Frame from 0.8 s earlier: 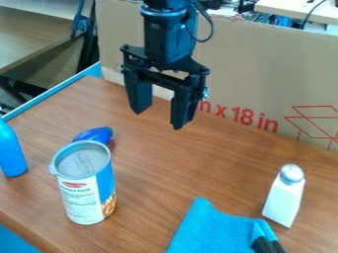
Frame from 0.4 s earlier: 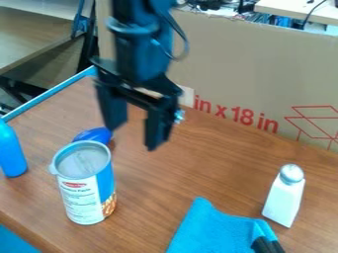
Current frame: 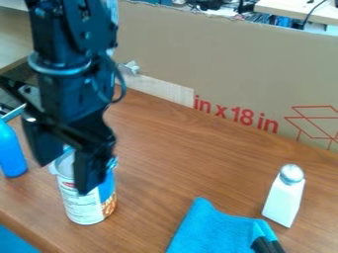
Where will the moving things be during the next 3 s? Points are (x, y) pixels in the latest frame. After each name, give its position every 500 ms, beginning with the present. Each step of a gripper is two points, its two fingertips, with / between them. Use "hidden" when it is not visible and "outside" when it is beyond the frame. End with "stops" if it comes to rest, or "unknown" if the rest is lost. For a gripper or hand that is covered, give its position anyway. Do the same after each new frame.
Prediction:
blue and white food can: (85, 182) (85, 182) (101, 179) (135, 159) (167, 135) (173, 129) (173, 129)
black robot gripper: (46, 163)/(84, 192) (16, 176)/(48, 204) (45, 184)/(74, 208) (95, 167)/(124, 185) (135, 143)/(165, 155) (126, 123)/(159, 135) (108, 108)/(144, 121)

